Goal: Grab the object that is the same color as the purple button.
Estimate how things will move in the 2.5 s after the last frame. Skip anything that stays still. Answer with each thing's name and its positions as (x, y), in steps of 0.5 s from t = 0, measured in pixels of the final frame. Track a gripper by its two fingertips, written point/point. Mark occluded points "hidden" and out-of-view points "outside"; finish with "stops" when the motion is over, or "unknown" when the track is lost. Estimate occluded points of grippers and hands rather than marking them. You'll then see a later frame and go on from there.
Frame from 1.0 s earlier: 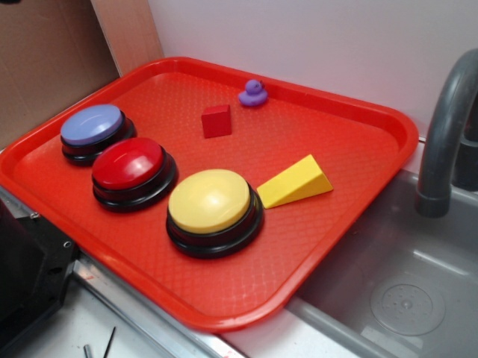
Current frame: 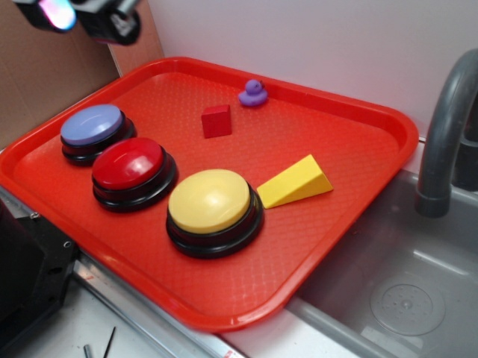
robot's right gripper: (68, 36)/(118, 47) (150, 59)/(201, 63) (216, 67)/(264, 74) (233, 95)/(278, 105) (241, 99)/(279, 109) (234, 102)/(263, 112)

